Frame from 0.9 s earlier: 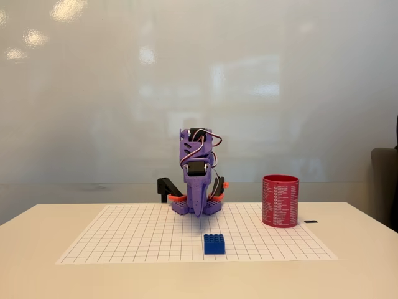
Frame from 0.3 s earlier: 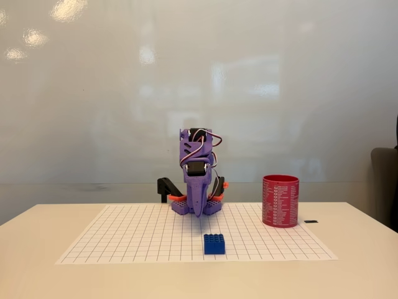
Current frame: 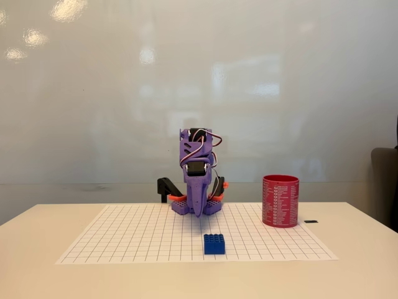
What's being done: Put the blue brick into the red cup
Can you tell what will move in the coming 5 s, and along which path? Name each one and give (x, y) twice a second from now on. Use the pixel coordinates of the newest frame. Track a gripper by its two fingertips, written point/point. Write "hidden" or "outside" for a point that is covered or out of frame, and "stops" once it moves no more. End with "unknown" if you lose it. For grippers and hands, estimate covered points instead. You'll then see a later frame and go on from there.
blue brick: (215, 244) (215, 244) (215, 244) (215, 244) (215, 244) (215, 244) (215, 244) (215, 244) (214, 243) (212, 241) (205, 218)
gripper: (199, 218)/(199, 218) (176, 205)/(176, 205) (171, 144)/(171, 144) (199, 171)/(199, 171) (231, 188)/(231, 188) (216, 206)/(216, 206) (212, 225)/(212, 225) (210, 227)/(205, 233) (220, 229)/(215, 261) (209, 243)/(207, 251) (195, 223)/(191, 227)

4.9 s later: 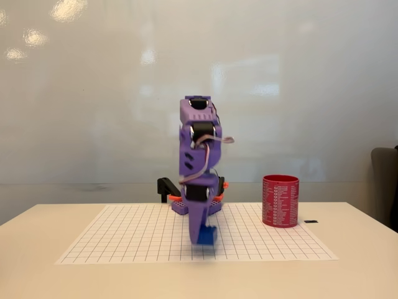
blue brick: (206, 235) (201, 149) (232, 157) (264, 165) (280, 170) hidden hidden hidden hidden hidden hidden
gripper: (201, 237)/(197, 242) (194, 161)/(194, 155) (284, 142)/(295, 136) (282, 173)/(294, 171) (275, 179)/(288, 177) (269, 176)/(304, 173) (270, 179)/(286, 178) (276, 176)/(276, 176) (235, 134)/(235, 134) (196, 88)/(196, 88) (197, 145)/(197, 145)

